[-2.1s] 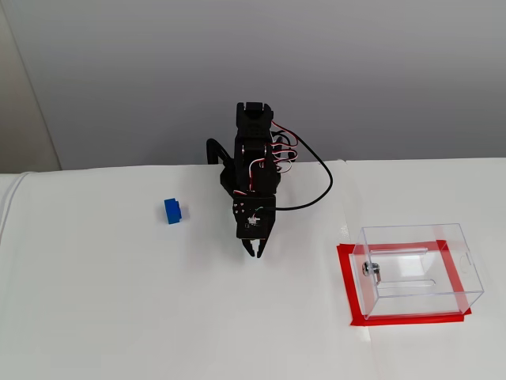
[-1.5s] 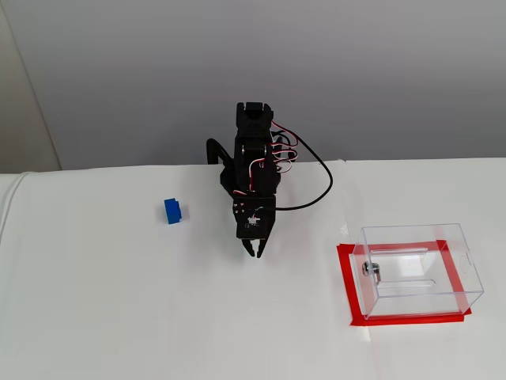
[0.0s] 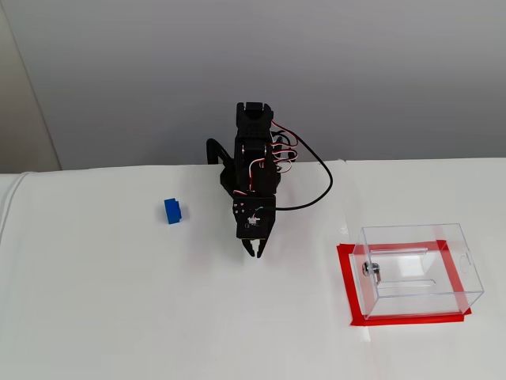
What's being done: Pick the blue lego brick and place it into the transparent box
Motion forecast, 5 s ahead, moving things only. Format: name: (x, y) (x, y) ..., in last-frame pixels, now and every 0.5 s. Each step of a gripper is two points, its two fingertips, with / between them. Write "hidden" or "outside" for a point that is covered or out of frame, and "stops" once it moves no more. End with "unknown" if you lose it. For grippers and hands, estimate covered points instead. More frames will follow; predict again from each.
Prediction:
gripper: (257, 254)/(256, 254) (257, 254)/(256, 254) (257, 254)/(256, 254) (257, 254)/(256, 254) (257, 254)/(256, 254) (262, 254)/(262, 254) (272, 241)/(272, 241) (281, 247)/(281, 247) (274, 254)/(274, 254) (225, 251)/(225, 251) (205, 235)/(205, 235)

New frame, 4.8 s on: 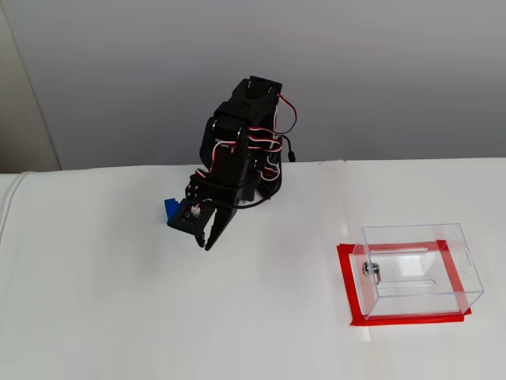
gripper: (208, 246)/(208, 246) (204, 211)/(204, 211) (189, 197)/(189, 197) (169, 205)/(159, 191) (171, 216)/(160, 203) (183, 215)/(171, 203) (179, 217)/(167, 204) stops

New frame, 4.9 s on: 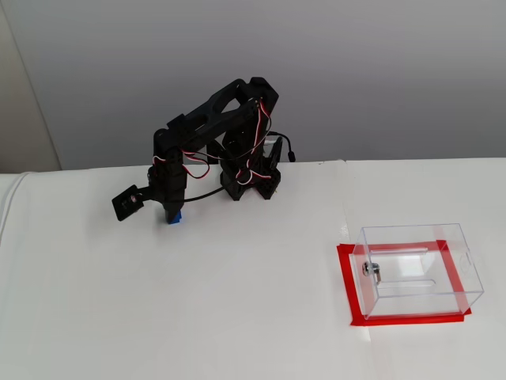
blue lego brick: (173, 211) (173, 211) (173, 211) (173, 211) (175, 216) (170, 217) (161, 218) (170, 215) (214, 209) (286, 203) (342, 208)
gripper: (178, 219)/(166, 207) (179, 220)/(166, 208) (182, 220)/(170, 208) (182, 220)/(170, 208) (182, 220)/(175, 213) (182, 220)/(175, 213) (172, 223)/(163, 216) (172, 221)/(159, 213) (227, 216)/(211, 212) (299, 209)/(284, 211) (360, 207)/(349, 213)

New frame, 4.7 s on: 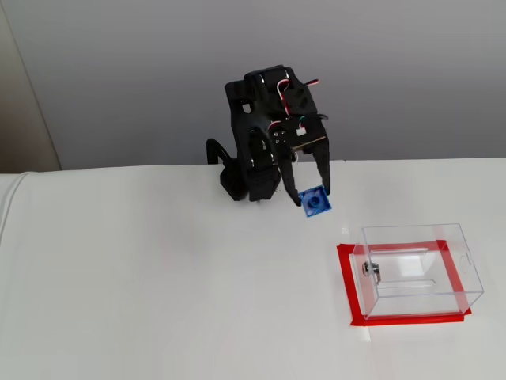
blue lego brick: (315, 201) (359, 213) (404, 225) (426, 237) (431, 249) (437, 261) (435, 264) (434, 267) stops
gripper: (324, 203)/(310, 207) (381, 210)/(373, 217) (413, 221)/(408, 230) (427, 228)/(424, 238) (427, 229)/(422, 242) (428, 227)/(423, 242) (427, 229)/(423, 239) (396, 225)/(396, 225) (319, 215)/(318, 215) (270, 226)/(269, 226) (263, 246)/(263, 246)

